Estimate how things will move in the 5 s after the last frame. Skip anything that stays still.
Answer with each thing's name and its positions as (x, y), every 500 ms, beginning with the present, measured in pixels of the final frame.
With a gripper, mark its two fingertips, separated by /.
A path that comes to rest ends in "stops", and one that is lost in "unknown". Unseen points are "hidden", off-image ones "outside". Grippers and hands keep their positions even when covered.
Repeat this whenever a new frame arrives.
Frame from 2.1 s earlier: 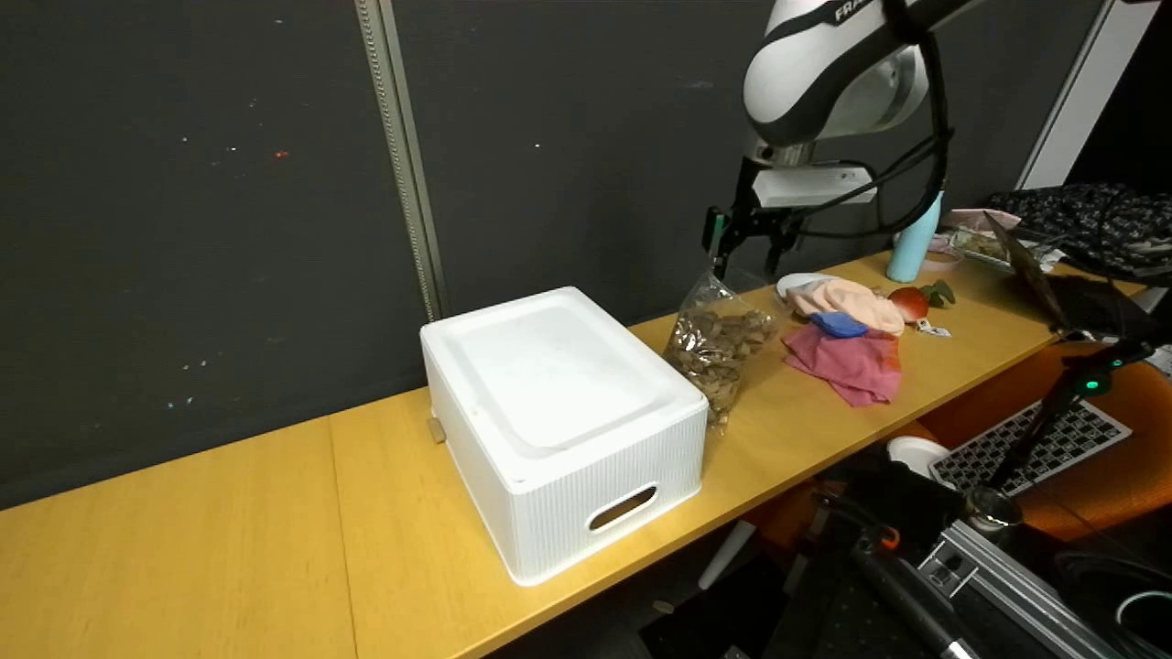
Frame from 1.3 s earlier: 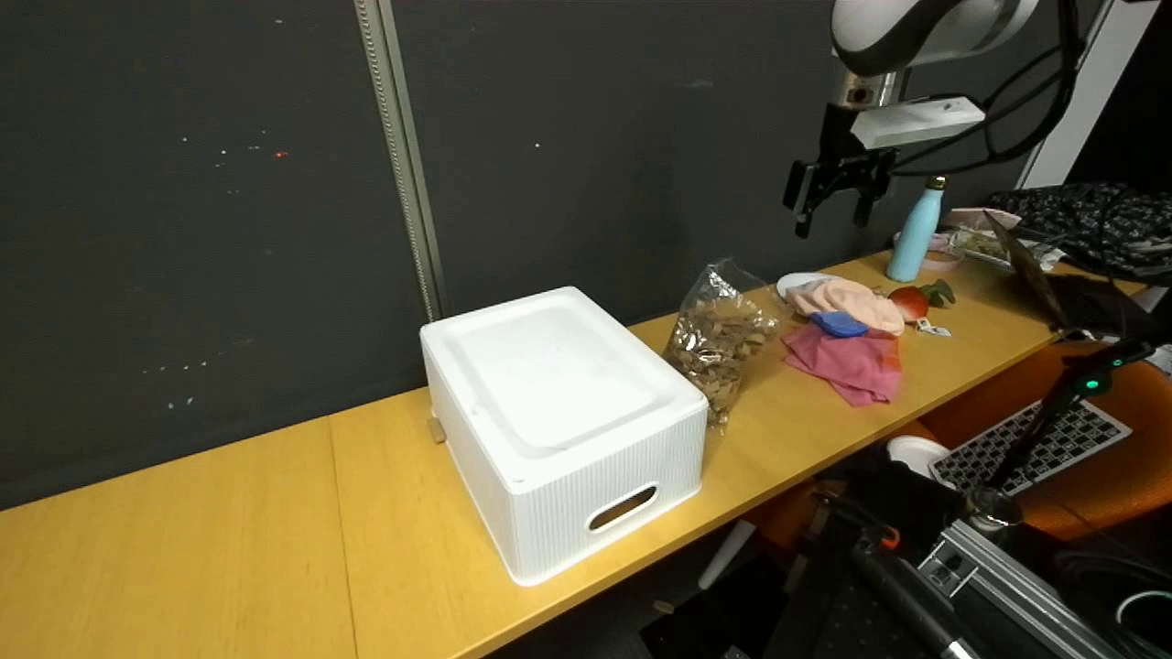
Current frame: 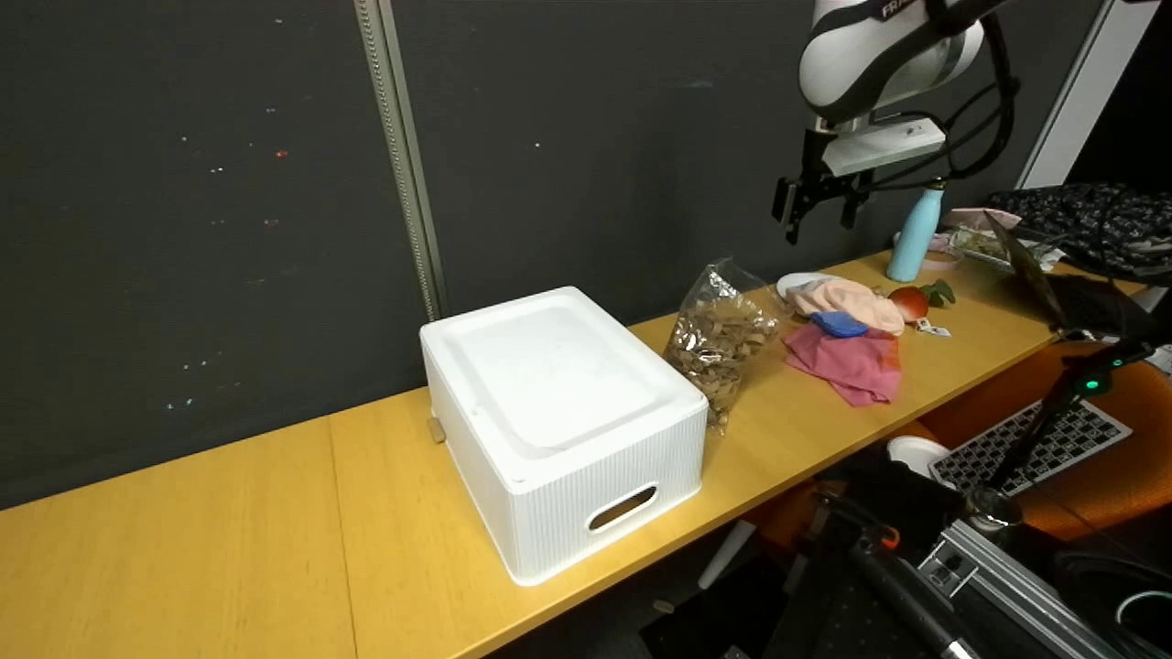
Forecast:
gripper: (846, 226)/(795, 242) (875, 230)/(821, 245) (842, 254)/(792, 265) (851, 273)/(801, 283) (861, 293)/(811, 301) (854, 305)/(803, 314) (852, 313)/(802, 325) (851, 317)/(802, 330) (852, 321)/(804, 335) (851, 324)/(811, 336) (840, 331)/(827, 335)

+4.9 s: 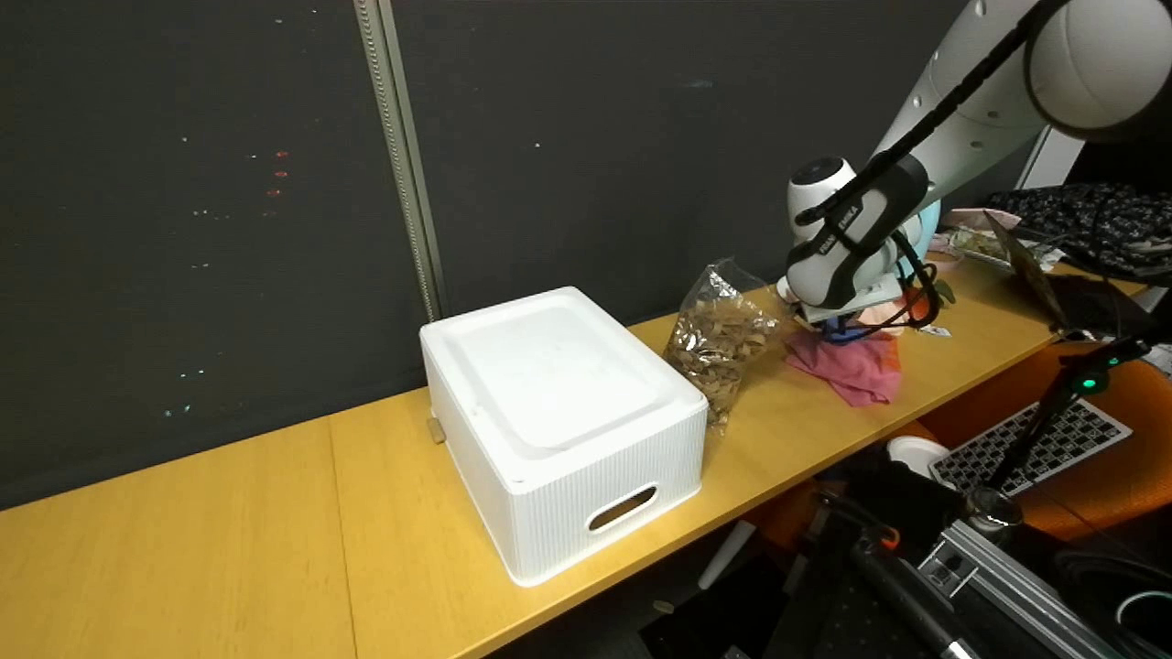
blue sponge: (841, 328) (839, 322) (831, 301) (826, 263) (762, 226) (684, 210) (641, 243) (607, 288) (588, 331) stops
gripper: (842, 331)/(826, 335) (830, 326)/(828, 327) (815, 303)/(813, 304) (818, 266)/(816, 266) (749, 224)/(747, 224) (669, 200)/(667, 200) (614, 225)/(612, 226) (598, 270)/(596, 270) (582, 334)/(577, 337) (586, 290)/(553, 303) (634, 278)/(589, 297)

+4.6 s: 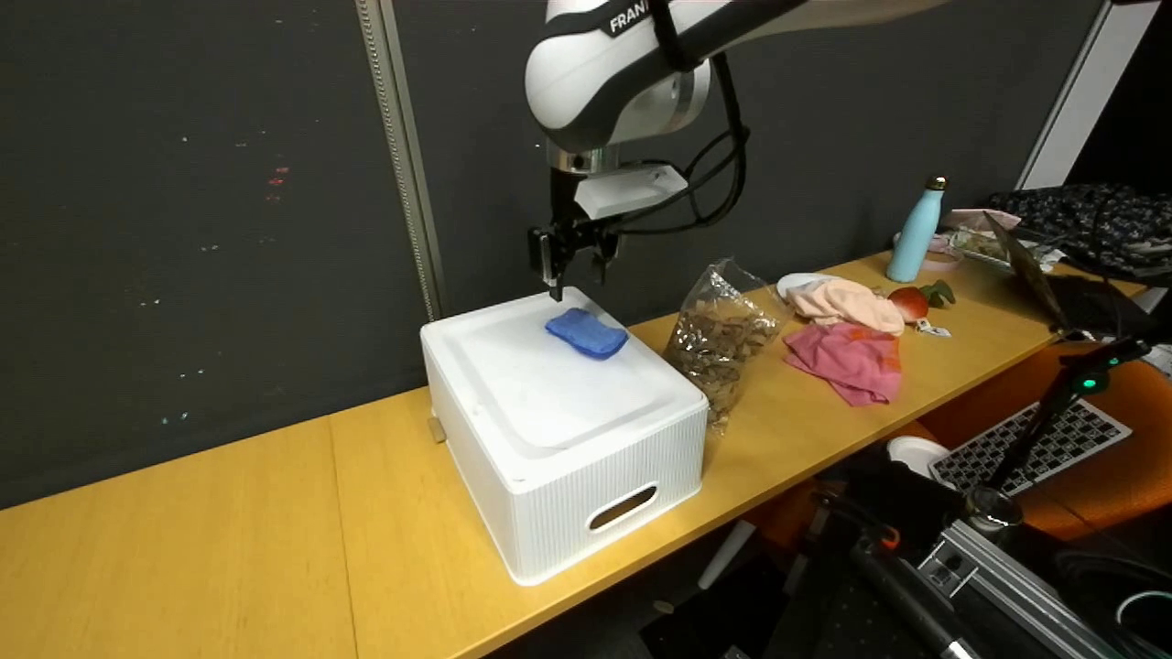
blue sponge: (586, 333) (586, 333) (586, 333) (586, 333) (586, 333) (582, 334) (575, 335) (556, 344) (527, 356) (521, 353) (525, 346)
gripper: (599, 282)/(560, 296) (635, 278)/(589, 297) (614, 286)/(568, 305) (628, 302)/(583, 321) (614, 323)/(570, 343) (597, 328)/(570, 341) (582, 328)/(570, 333) (565, 336)/(555, 340) (527, 352)/(517, 356) (538, 345)/(528, 349) (577, 323)/(568, 326)

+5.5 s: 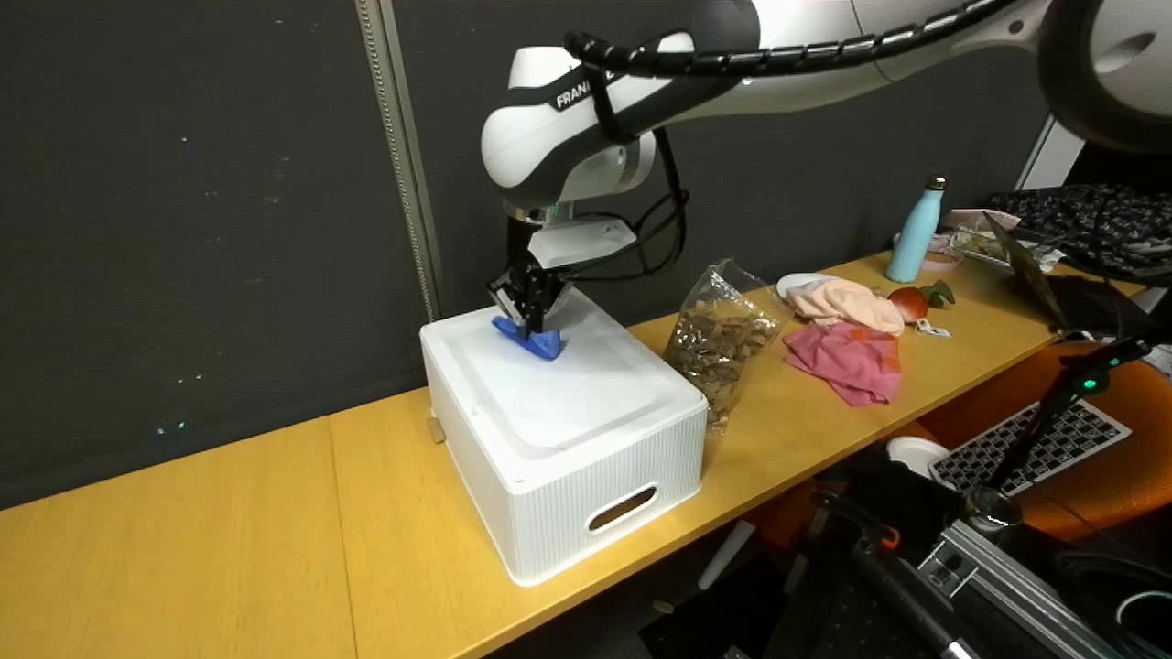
blue sponge: (529, 339) (556, 350) (583, 361) (583, 381) (531, 421) (572, 407) (623, 365) (606, 339) (556, 330) (525, 339) (552, 346)
gripper: (538, 332)/(527, 335) (490, 358)/(479, 363) (566, 361)/(555, 366) (603, 365)/(592, 369) (541, 411)/(529, 417) (575, 403)/(563, 409) (642, 357)/(631, 361) (619, 331)/(608, 334) (563, 323)/(553, 325) (521, 334)/(510, 337) (560, 341)/(548, 344)

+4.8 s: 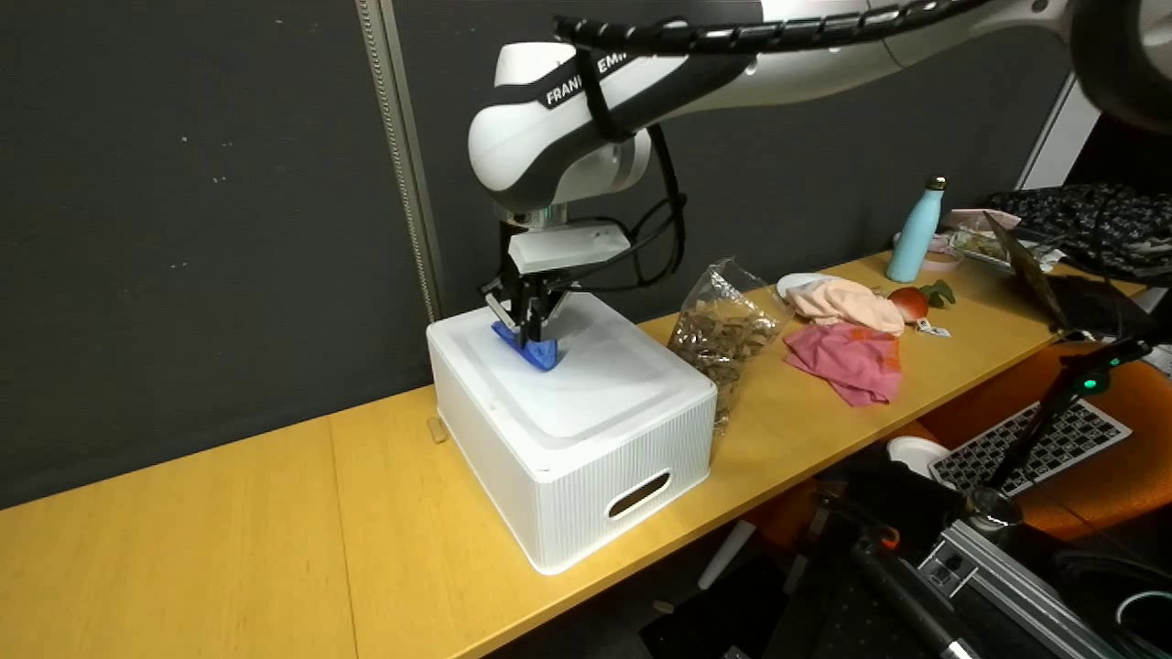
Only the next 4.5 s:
blue sponge: (527, 346) (574, 351) (562, 373) (477, 413) (427, 460) (403, 476) (403, 527) (410, 542) stops
gripper: (535, 340)/(524, 343) (591, 342)/(580, 345) (571, 365)/(559, 369) (486, 399)/(473, 406) (434, 448)/(423, 457) (416, 468)/(405, 479) (395, 426)/(348, 462) (412, 329)/(341, 359) (511, 242)/(449, 258) (562, 234)/(496, 249)

